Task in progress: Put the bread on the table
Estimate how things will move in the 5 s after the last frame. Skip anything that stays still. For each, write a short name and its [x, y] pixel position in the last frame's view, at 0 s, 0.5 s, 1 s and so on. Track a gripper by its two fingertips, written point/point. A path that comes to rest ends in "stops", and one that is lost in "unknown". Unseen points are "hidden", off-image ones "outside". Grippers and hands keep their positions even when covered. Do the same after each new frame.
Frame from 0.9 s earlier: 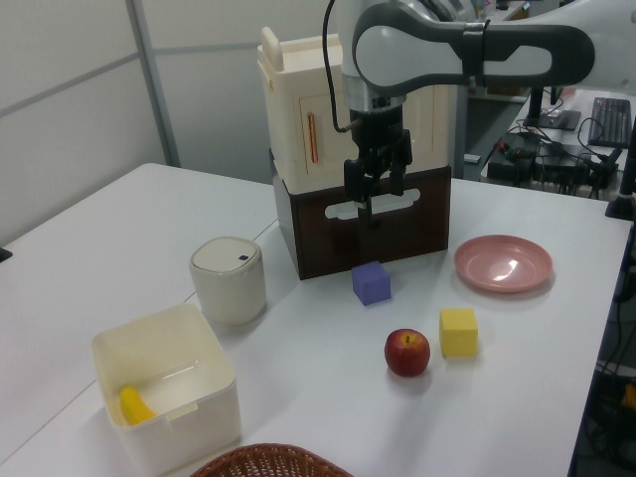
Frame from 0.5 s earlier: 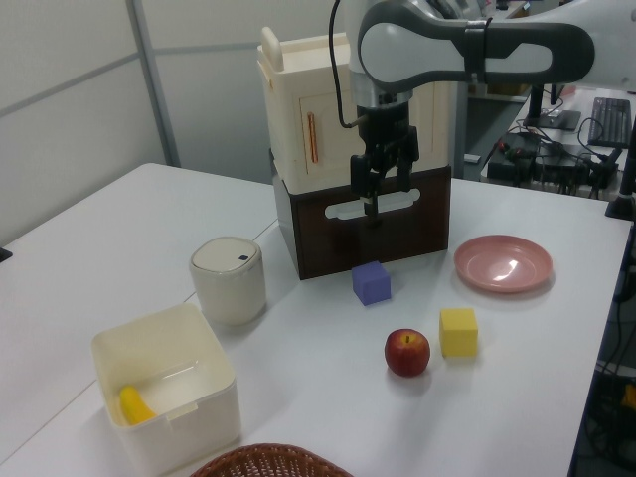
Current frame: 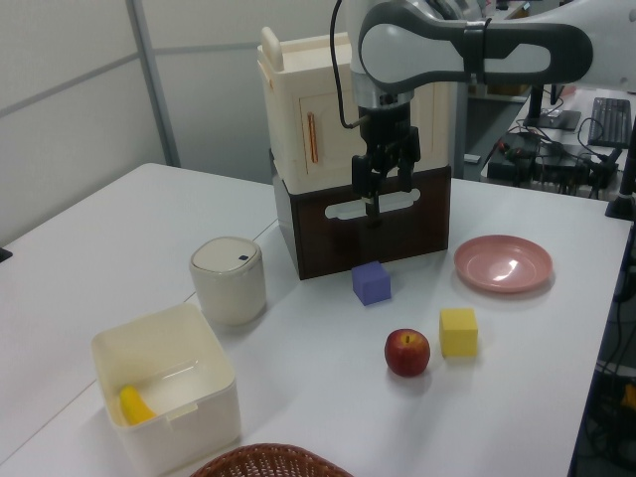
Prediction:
spiral bread roll: hidden hidden hidden hidden hidden hidden hidden hidden [240, 461] [269, 371] [315, 332]
gripper: [403, 194]/[373, 216] [400, 198]/[371, 222] [362, 253]/[338, 282] [321, 308]/[303, 346] [286, 384]/[274, 433] [259, 455]/outside outside outside [245, 471]/outside [274, 372]/[260, 399] [333, 280]/[315, 308]

